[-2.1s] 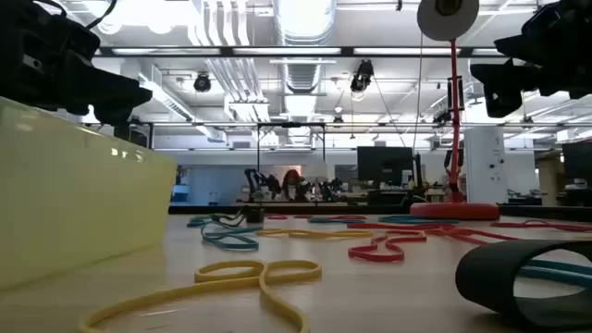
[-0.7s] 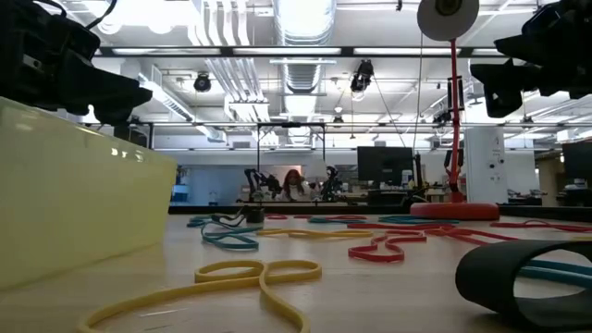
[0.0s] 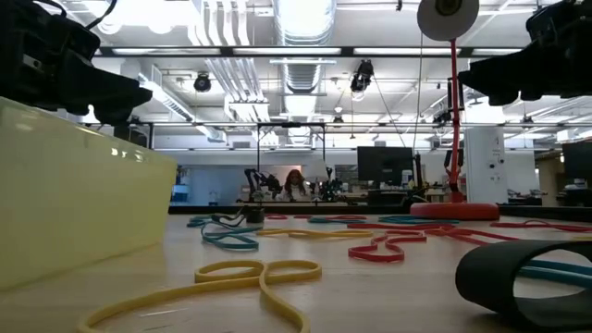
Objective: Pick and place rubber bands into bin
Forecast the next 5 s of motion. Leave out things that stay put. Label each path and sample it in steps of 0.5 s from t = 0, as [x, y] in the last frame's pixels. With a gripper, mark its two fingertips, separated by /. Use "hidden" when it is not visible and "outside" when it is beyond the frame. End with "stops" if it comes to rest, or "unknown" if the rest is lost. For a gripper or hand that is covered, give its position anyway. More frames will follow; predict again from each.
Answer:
red rubber band: [544, 225] [544, 225] [544, 225] [544, 225] [544, 225] [544, 225] [539, 224] [532, 224] [427, 125] hidden [116, 93]
robot's right gripper: [466, 71]/[455, 80] [456, 60]/[453, 89] [460, 41]/[453, 71] [553, 140]/[552, 158] [573, 184]/[560, 187] [546, 221]/[557, 218] [533, 237]/[551, 233] [522, 240]/[524, 239] [356, 77]/[356, 77] outside outside

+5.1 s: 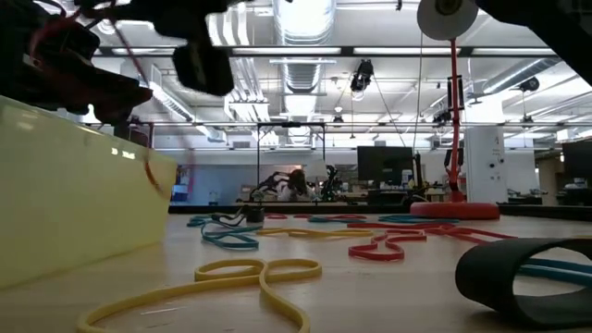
red rubber band: [116, 93] [138, 143] [160, 194] [150, 195] [139, 195] [134, 195] [114, 113] [87, 176] [70, 239] stops
robot's left gripper: [148, 105]/[135, 100] [148, 105]/[135, 100] [148, 105]/[135, 100] [148, 105]/[135, 100] [148, 105]/[135, 100] [148, 105]/[135, 100] [148, 105]/[135, 100] [148, 105]/[135, 100] [148, 105]/[135, 100] [149, 103]/[136, 103] [149, 84]/[134, 81]
robot's right gripper: [76, 2]/[78, 6] [59, 8]/[80, 47] [198, 131]/[198, 142] [176, 179]/[188, 193] [139, 195]/[162, 209] [131, 215]/[147, 222] [132, 88]/[132, 89] [85, 48]/[86, 48] [107, 80]/[119, 101] [274, 93]/[270, 112] [365, 37]/[364, 54]

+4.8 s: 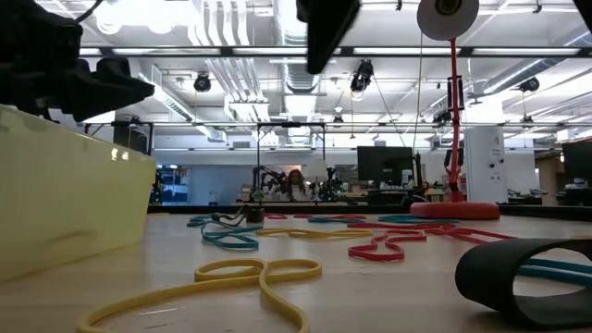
robot's left gripper: [151, 101]/[139, 108] [148, 40]/[135, 17] outside [198, 87]/[201, 81] [161, 133]/[166, 135] [133, 184]/[141, 184] [126, 201]/[133, 204] [131, 207]/[136, 208] [136, 210]/[137, 210] [127, 189]/[131, 190] [120, 200]/[130, 202]
robot's right gripper: [325, 59]/[323, 74] [410, 23]/[408, 43] outside [397, 26]/[411, 33] [385, 83]/[401, 92] [368, 113]/[379, 118] [354, 109]/[365, 117] [351, 107]/[363, 116] [348, 106]/[361, 115] [344, 104]/[356, 113] [342, 103]/[354, 112]

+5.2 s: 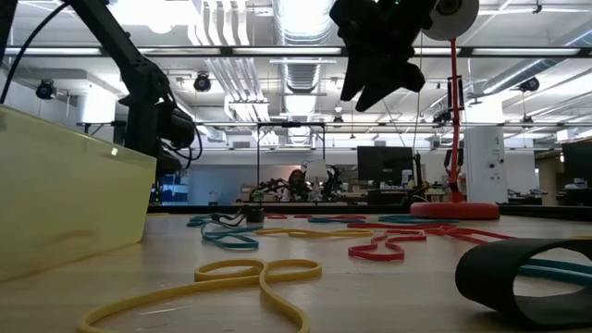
red rubber band: [70, 239] [70, 239] [76, 238] [81, 237] [87, 236] stops
yellow rubber band: [155, 215] [155, 215] [155, 215] [155, 215] [155, 215] [161, 215] [165, 216] [165, 216] [166, 216] stops
robot's left gripper: [126, 202]/[136, 202] [133, 206]/[144, 206] [138, 204]/[151, 201] [124, 190]/[130, 191] [122, 201]/[125, 202] [136, 207]/[139, 208] [170, 180]/[173, 180] [153, 202]/[168, 204] [145, 207]/[159, 208] [153, 210]/[159, 210] [160, 210]/[160, 210]

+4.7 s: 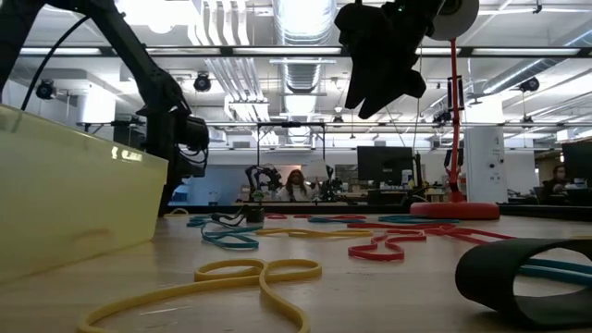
robot's left gripper: [155, 210]/[158, 210] [171, 208]/[171, 208] [193, 161]/[193, 161] [155, 202]/[165, 203] [153, 220]/[159, 221] [162, 223]/[162, 223] [199, 154]/[199, 154] [184, 191]/[193, 190] [185, 208]/[197, 209] [183, 211]/[184, 211] [195, 191]/[195, 191]
robot's right gripper: [348, 112]/[359, 121] [348, 112]/[359, 121] [343, 109]/[354, 118] [341, 107]/[352, 117] [341, 107]/[352, 117] [342, 108]/[353, 118] [341, 108]/[352, 117] [340, 107]/[351, 117] [343, 108]/[354, 118] [350, 120]/[361, 128] [353, 125]/[364, 133]

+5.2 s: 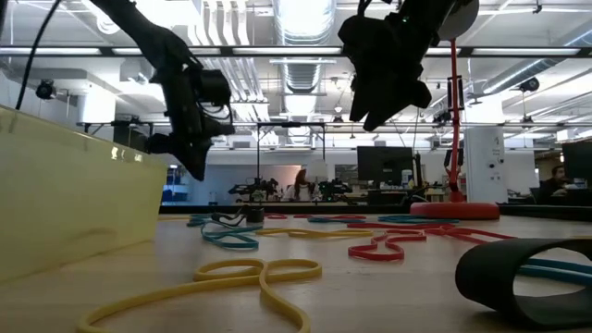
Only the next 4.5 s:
yellow rubber band: [169, 217] [169, 217] [169, 217] [172, 212] [177, 203] [182, 194] hidden hidden hidden hidden
robot's left gripper: [199, 173]/[199, 173] [160, 197]/[164, 197] [159, 205]/[170, 205] [158, 221]/[168, 221] [165, 233]/[166, 233] [190, 180]/[190, 180] [156, 92]/[156, 92] outside outside [47, 99]/[41, 84]

